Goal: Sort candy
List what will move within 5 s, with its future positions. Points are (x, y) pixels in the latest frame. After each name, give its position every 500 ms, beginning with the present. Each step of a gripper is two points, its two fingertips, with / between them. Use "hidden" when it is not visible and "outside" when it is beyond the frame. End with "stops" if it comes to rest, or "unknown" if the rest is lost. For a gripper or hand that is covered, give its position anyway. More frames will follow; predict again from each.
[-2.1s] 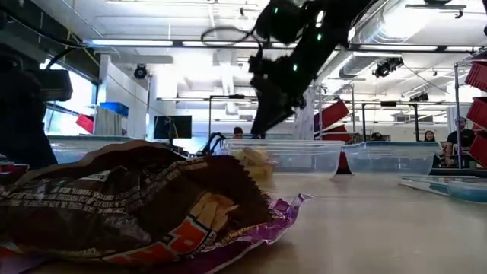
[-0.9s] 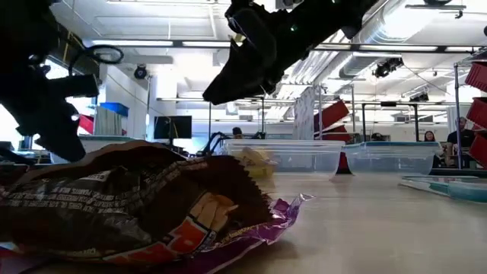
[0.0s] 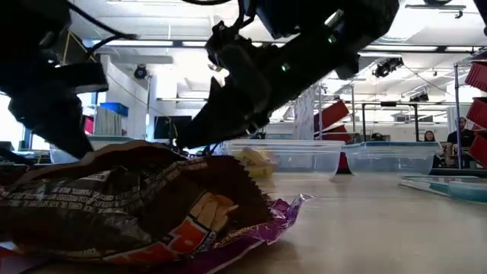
yellow candy packet: hidden hidden hidden hidden (184, 112) (213, 121) (234, 131) (242, 144) (247, 155) (249, 157) (250, 158)
left gripper: (88, 163)/(94, 158) (73, 170)/(84, 166) (90, 175)/(102, 170) (122, 161)/(129, 157) (186, 110)/(193, 106) (215, 121)/(222, 117) (238, 132)/(244, 128) (242, 141)/(252, 138) (238, 146)/(253, 142) (234, 146)/(250, 142) (227, 132)/(240, 127)
right gripper: (183, 149)/(177, 142) (181, 158)/(173, 150) (164, 147)/(156, 135) (222, 40)/(225, 6) (326, 132)/(320, 127) (295, 172)/(289, 168) (274, 196)/(268, 192) (268, 195)/(262, 191) (266, 194)/(259, 189) (270, 179)/(264, 174) (278, 150)/(272, 146)

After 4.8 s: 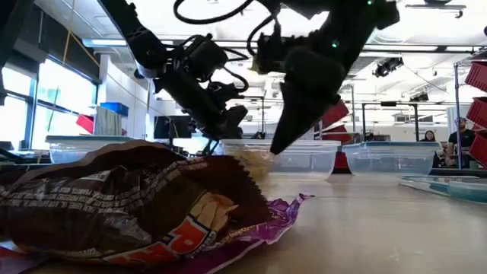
brown PayDay candy bar: (131, 205) (131, 205) (131, 205) (131, 205) (131, 205) (131, 205) (143, 209) (180, 220) (139, 218) (133, 218) (126, 217)
purple candy packet: (228, 233) (228, 233) (228, 233) (228, 233) (228, 233) (228, 233) (230, 231) (235, 224) (238, 221) (243, 224) (245, 226)
yellow candy packet: hidden hidden hidden hidden hidden hidden hidden (39, 226) (31, 199) (122, 111) (210, 77)
left gripper: (227, 146)/(243, 142) (209, 116)/(219, 105) (135, 113)/(148, 75) outside outside outside outside (0, 242)/(0, 216) (0, 216)/(3, 196) (93, 133)/(100, 117) (194, 95)/(200, 84)
right gripper: (275, 155)/(270, 151) (277, 140)/(271, 135) (255, 106)/(250, 92) (207, 52)/(205, 13) (125, 14)/(124, 0) (106, 36)/(96, 15) (126, 54)/(113, 36) (126, 56)/(113, 38) (126, 54)/(113, 35) (209, 44)/(198, 31) (299, 56)/(290, 49)

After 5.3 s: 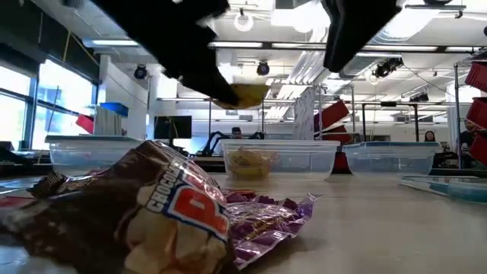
brown PayDay candy bar: (126, 217) (126, 217) (126, 217) (126, 217) (126, 217) (126, 217) (126, 217) (126, 217) (123, 217) (149, 214) (156, 212)
purple candy packet: (245, 226) (245, 226) (245, 226) (245, 226) (245, 226) (245, 226) (245, 226) (245, 226) (245, 226) (252, 217) (271, 209)
yellow candy packet: (242, 96) (255, 111) (250, 142) (249, 152) (248, 158) stops
left gripper: (233, 106)/(239, 100) (250, 118)/(255, 113) (236, 146)/(245, 143) (233, 139)/(243, 137) (205, 115)/(219, 114) (140, 68)/(163, 65) (93, 49)/(107, 24) outside outside outside outside
right gripper: (335, 72)/(325, 65) (329, 129)/(322, 122) (315, 148)/(307, 139) (308, 150)/(300, 143) (296, 144)/(288, 128) (275, 124)/(268, 88) (264, 96)/(259, 72) (261, 108)/(255, 92) (247, 191)/(240, 163) (255, 221)/(245, 199) (287, 214)/(277, 199)

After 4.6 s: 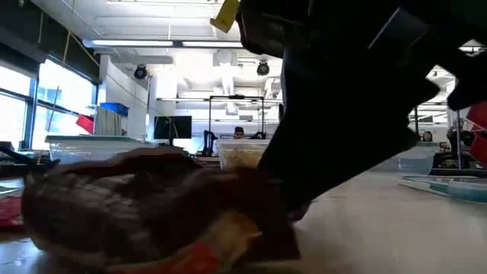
purple candy packet: (255, 215) (275, 207) (281, 176) (283, 139) (293, 151) (297, 172) stops
right gripper: (260, 215)/(250, 198) (293, 213)/(284, 199) (298, 182)/(291, 172) (295, 143)/(291, 138) (298, 140)/(291, 139) (293, 130)/(282, 130) (271, 105)/(259, 100) (272, 106)/(261, 86) (313, 204)/(293, 187) (323, 239)/(298, 212) (322, 240)/(297, 212)

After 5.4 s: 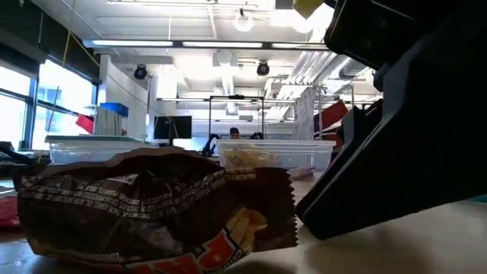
brown PayDay candy bar: (154, 211) (154, 211) (154, 211) (154, 211) (172, 212) (179, 213) stops
pinkish purple candy packet: hidden hidden hidden hidden (257, 61) (269, 99) (278, 145) (281, 163) (283, 168) stops
left gripper: outside outside outside outside (247, 67)/(254, 59) (261, 104)/(267, 97) (276, 145)/(285, 140) (277, 151)/(294, 145) (239, 100)/(250, 92) outside outside
right gripper: (320, 240)/(297, 211) (317, 240)/(295, 209) (317, 240)/(295, 209) (317, 235)/(299, 208) (343, 226)/(326, 205) (328, 217)/(316, 202) (297, 206)/(290, 194) (294, 203)/(287, 192) (299, 206)/(289, 193) (304, 205)/(294, 192) (309, 204)/(300, 191)

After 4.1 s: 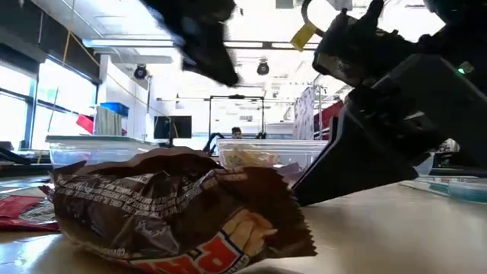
left gripper: (230, 87)/(238, 79) outside outside outside outside outside outside outside outside (13, 168)/(24, 164) (80, 141)/(89, 136)
right gripper: (300, 206)/(290, 193) (305, 205)/(296, 192) (310, 204)/(301, 191) (313, 202)/(305, 189) (311, 199)/(303, 188) (310, 199)/(302, 188) (310, 199)/(302, 188) (310, 199)/(301, 188) (307, 199)/(299, 187) (306, 198)/(298, 187) (299, 197)/(291, 187)

